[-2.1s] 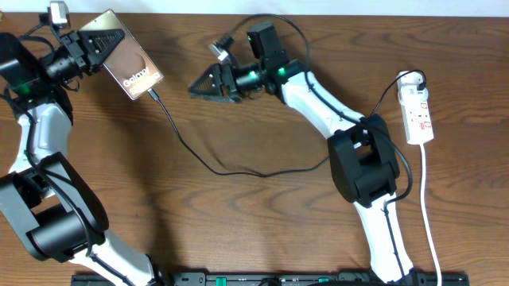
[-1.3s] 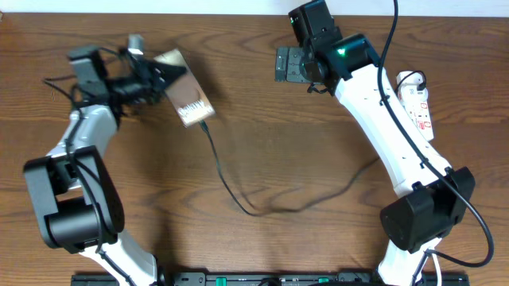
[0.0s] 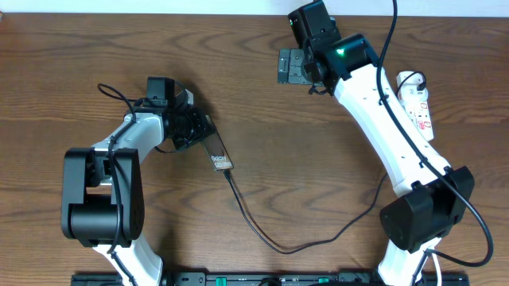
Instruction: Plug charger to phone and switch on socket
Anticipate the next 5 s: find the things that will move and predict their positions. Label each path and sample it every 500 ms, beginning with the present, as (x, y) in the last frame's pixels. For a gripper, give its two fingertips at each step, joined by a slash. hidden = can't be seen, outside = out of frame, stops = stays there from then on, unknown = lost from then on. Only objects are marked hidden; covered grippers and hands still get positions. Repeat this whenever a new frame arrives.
robot's left gripper: (211, 131)/(212, 130) (206, 135)/(211, 132) (204, 139)/(213, 134) (201, 143)/(212, 136) (193, 146)/(206, 139) (168, 145)/(196, 135) (147, 98)/(182, 94) (154, 92)/(190, 90) stops
robot's right gripper: (287, 69)/(328, 72) (288, 69)/(329, 73) (288, 69)/(329, 73) (288, 69)/(329, 73) (287, 70)/(328, 73) (287, 70)/(329, 74) (286, 71)/(327, 74) (286, 74)/(327, 77) (287, 76)/(328, 79) (281, 86)/(322, 86) (374, 59)/(426, 69)

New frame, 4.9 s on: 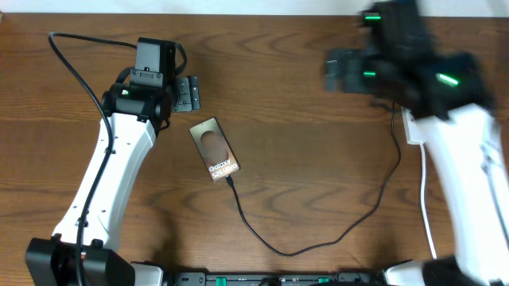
robot's right gripper: (340, 65)/(389, 70) (437, 76)/(485, 97) (419, 95)/(459, 109) (401, 91)/(436, 95) (404, 88)/(438, 93) (401, 97)/(433, 102) (400, 95)/(431, 101) (397, 95)/(428, 101) (393, 99)/(421, 106) (394, 99)/(423, 106) (401, 91)/(432, 97)

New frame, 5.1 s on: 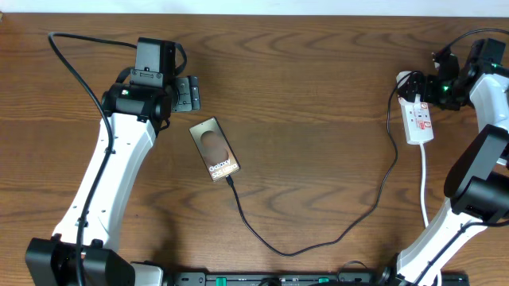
robot's right gripper: (400, 91)/(431, 97) (392, 94)/(422, 100) (394, 95)/(424, 102) (399, 99)/(429, 106) (397, 99)/(427, 105) (395, 96)/(424, 102) (394, 96)/(423, 103) (393, 97)/(422, 103) stops

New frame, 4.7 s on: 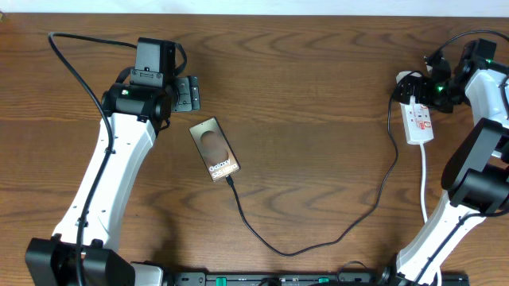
robot's left gripper: (154, 92)/(190, 90) (154, 92)/(190, 90) (154, 92)/(190, 90) (154, 92)/(190, 90) (154, 92)/(190, 90) (154, 92)/(190, 90) (154, 92)/(190, 90) (154, 92)/(190, 90) (140, 112)/(179, 110) (118, 126)/(160, 124) (134, 159)/(172, 160)
robot's right gripper: (392, 96)/(421, 103) (392, 98)/(420, 106) (395, 103)/(424, 115) (415, 111)/(445, 128) (448, 80)/(488, 96) stops

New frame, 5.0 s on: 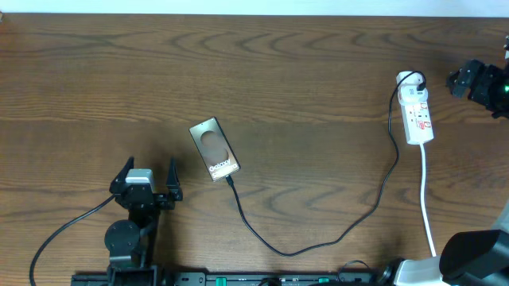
robot's right gripper: (450, 79)/(491, 95) (450, 79)/(491, 96) (450, 79)/(491, 96) (450, 79)/(491, 96) (450, 79)/(491, 96) (450, 79)/(491, 96) (450, 79)/(491, 96) (426, 45)/(468, 52) (352, 79)/(397, 71) (357, 148)/(403, 141) (369, 164)/(415, 161)

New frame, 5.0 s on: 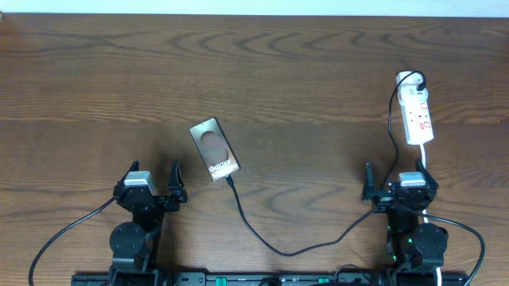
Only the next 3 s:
robot's right gripper: (369, 164)/(415, 161) (375, 163)/(421, 162) (381, 160)/(426, 164) stops

